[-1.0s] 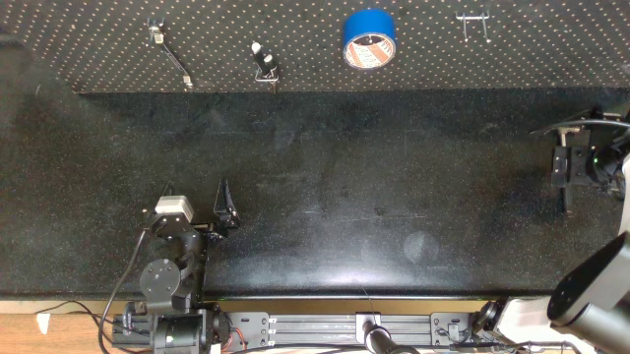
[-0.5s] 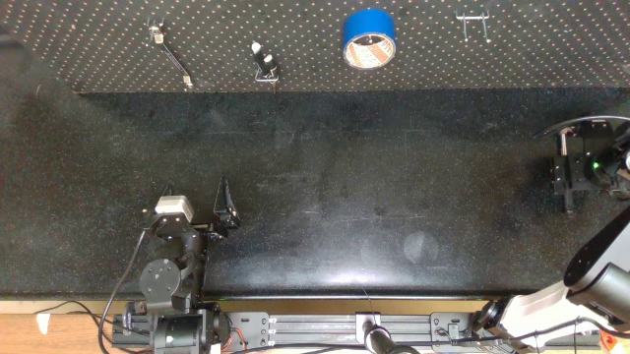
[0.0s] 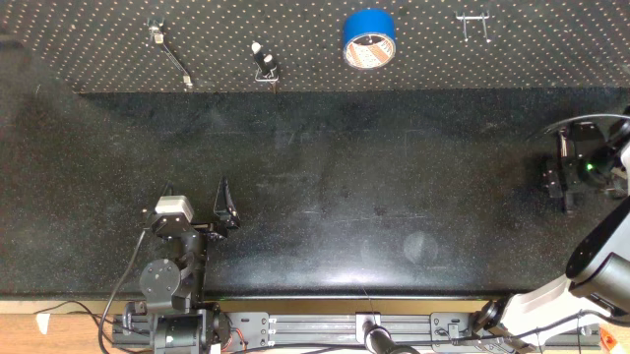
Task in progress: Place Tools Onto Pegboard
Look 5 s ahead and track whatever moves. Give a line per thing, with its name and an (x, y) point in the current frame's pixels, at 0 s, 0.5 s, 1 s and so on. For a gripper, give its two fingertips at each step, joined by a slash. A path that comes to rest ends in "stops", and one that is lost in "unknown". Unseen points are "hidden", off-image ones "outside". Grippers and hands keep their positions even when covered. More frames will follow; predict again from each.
claw hammer with black handle: (566, 171) (566, 171) (566, 171) (566, 171) (566, 171) (566, 171) (567, 170) (568, 170) (565, 136) (532, 88) (501, 71)
right gripper: (544, 183)/(595, 177) (543, 185)/(593, 176) (542, 187)/(591, 176) (541, 189)/(589, 175) (542, 188)/(587, 174) (559, 182)/(574, 179) (563, 180)/(572, 179) (564, 180)/(573, 179) (561, 155)/(570, 155) (527, 114)/(536, 113) (499, 100)/(508, 98)

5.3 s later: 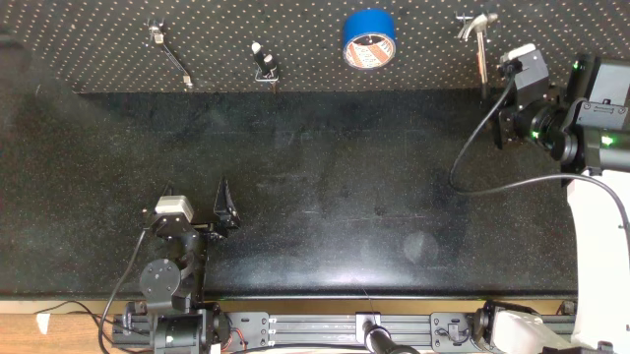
claw hammer with black handle: (482, 66) (481, 60) (480, 58) (476, 54) (473, 50) stops
right gripper: (482, 95)/(491, 93) (480, 89)/(489, 87) (478, 87)/(487, 85) (467, 113)/(490, 106) (453, 146)/(494, 132) (441, 173)/(497, 154) (440, 179)/(495, 161) (450, 178)/(506, 169) (461, 174)/(519, 171) stops

